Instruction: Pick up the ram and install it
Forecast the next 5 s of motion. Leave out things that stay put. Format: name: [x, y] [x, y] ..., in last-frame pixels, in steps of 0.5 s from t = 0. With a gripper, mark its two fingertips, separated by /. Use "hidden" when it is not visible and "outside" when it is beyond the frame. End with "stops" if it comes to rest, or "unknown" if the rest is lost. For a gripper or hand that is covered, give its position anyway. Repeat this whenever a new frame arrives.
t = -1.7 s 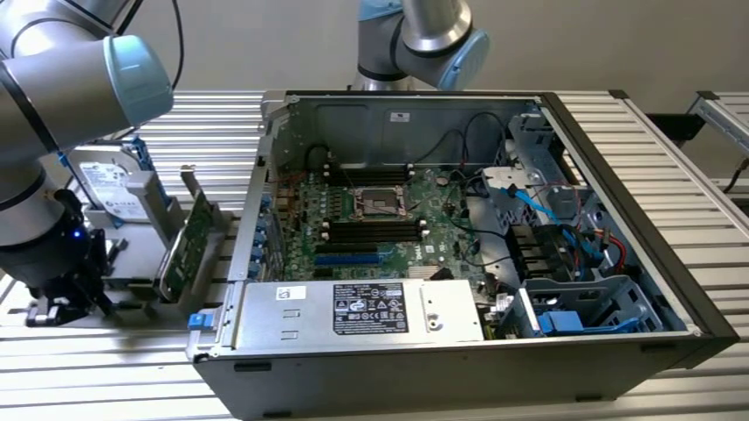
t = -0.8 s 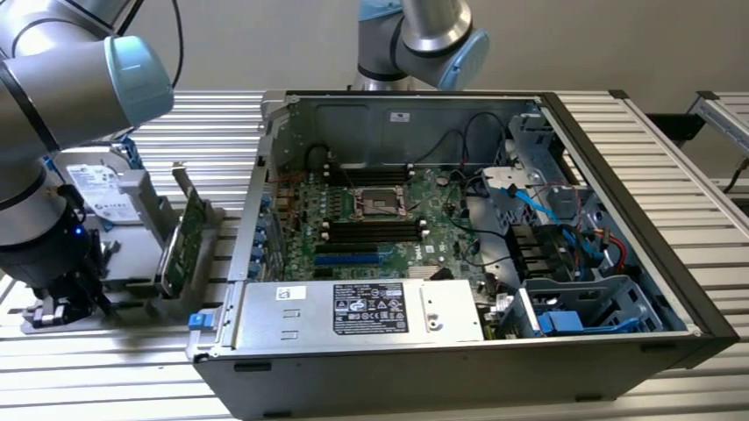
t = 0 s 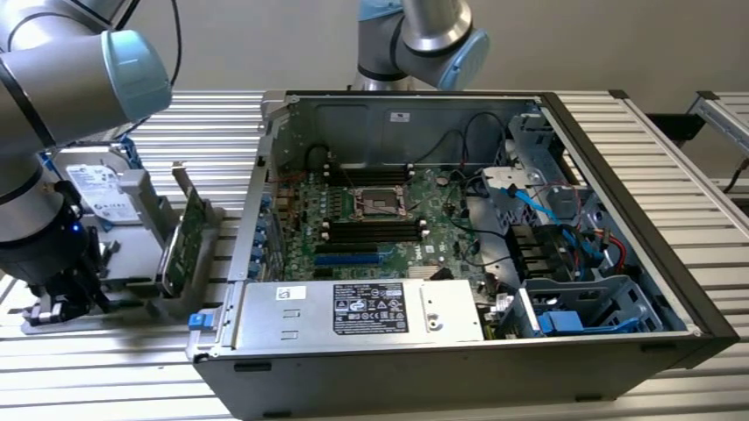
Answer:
green RAM stick: [88, 310] [78, 302] [68, 293] [58, 284] [68, 276] [78, 268] [88, 260] [99, 249] [106, 234] [110, 218] [128, 210]
gripper: [96, 309]/[95, 312] [89, 302]/[88, 305] [81, 293]/[80, 296] [77, 283]/[76, 286] [77, 274]/[76, 277] [92, 268]/[91, 271] [107, 260]/[106, 263] [119, 249]/[119, 252] [123, 234]/[122, 237] [128, 217]/[127, 220] [145, 209]/[144, 212]

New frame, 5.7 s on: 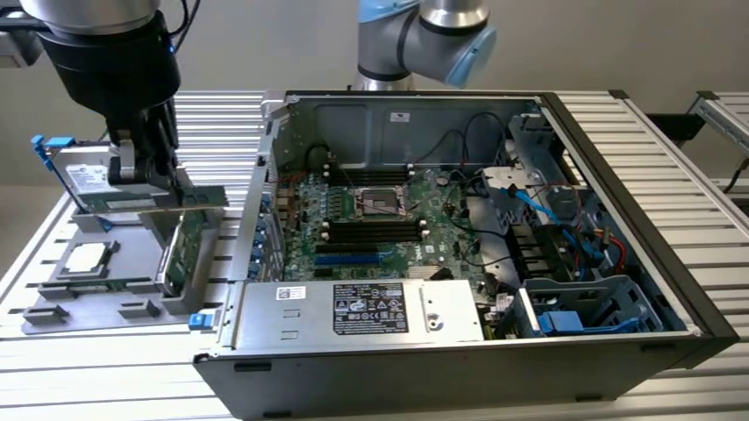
green RAM stick: [152, 200] [173, 194] [195, 189] [219, 187] [242, 184] [267, 181] [291, 179] [312, 178] [329, 179] [341, 182] [350, 186]
gripper: [172, 199]/[171, 202] [191, 192]/[191, 195] [214, 189]/[214, 192] [237, 186]/[237, 189] [260, 183]/[261, 186] [284, 181]/[284, 184] [307, 179]/[307, 182] [328, 176]/[328, 178] [341, 178]/[342, 180] [352, 183]/[353, 185] [362, 187]/[363, 190]

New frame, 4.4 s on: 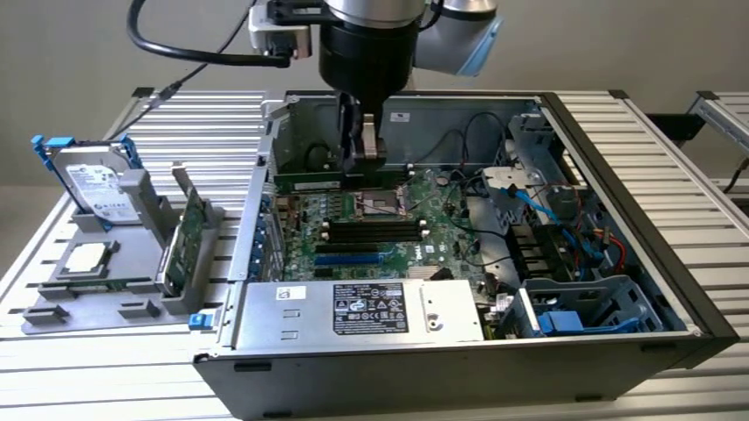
green RAM stick: [339, 181] [348, 185] [356, 187] [362, 188] [367, 189] [371, 191] [373, 193] [376, 195] [378, 198] [379, 202] [379, 206]
gripper: [350, 182]/[351, 184] [360, 186]/[361, 189] [369, 190]/[370, 193] [374, 191]/[375, 193] [379, 190]/[379, 192] [381, 190]/[381, 192] [383, 192]/[383, 194] [386, 196]/[386, 198] [389, 198]/[389, 201] [389, 200]/[390, 203] [388, 205]/[389, 207]

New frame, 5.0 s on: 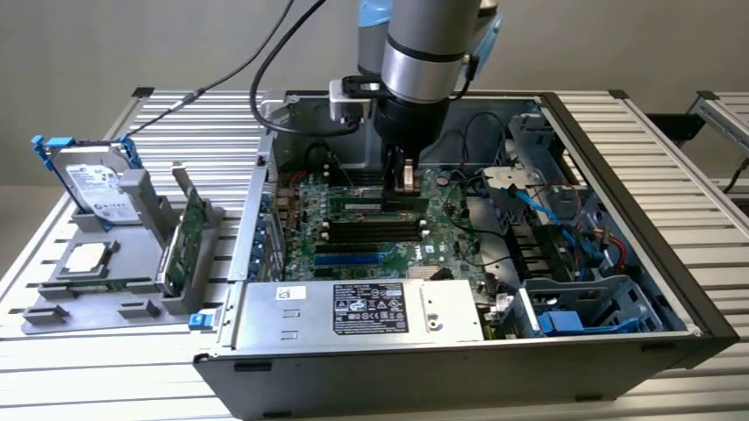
green RAM stick: [379, 206] [379, 209] [379, 213] [378, 215] [377, 218] [377, 220] [376, 222] stops
gripper: [388, 205]/[389, 207] [388, 209]/[388, 211] [388, 212]/[388, 215] [388, 215]/[389, 217] [387, 218]/[388, 220] [386, 220]/[387, 222] [386, 221]/[386, 223] stops

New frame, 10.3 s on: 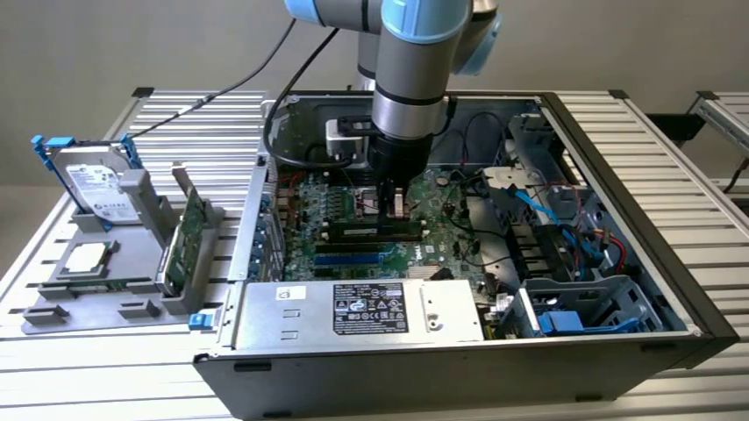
gripper: [384, 230]/[384, 232] [383, 227]/[385, 235] [383, 225]/[385, 237] [383, 221]/[386, 233] [382, 215]/[384, 227] [379, 214]/[381, 221] [379, 217]/[379, 217] stops

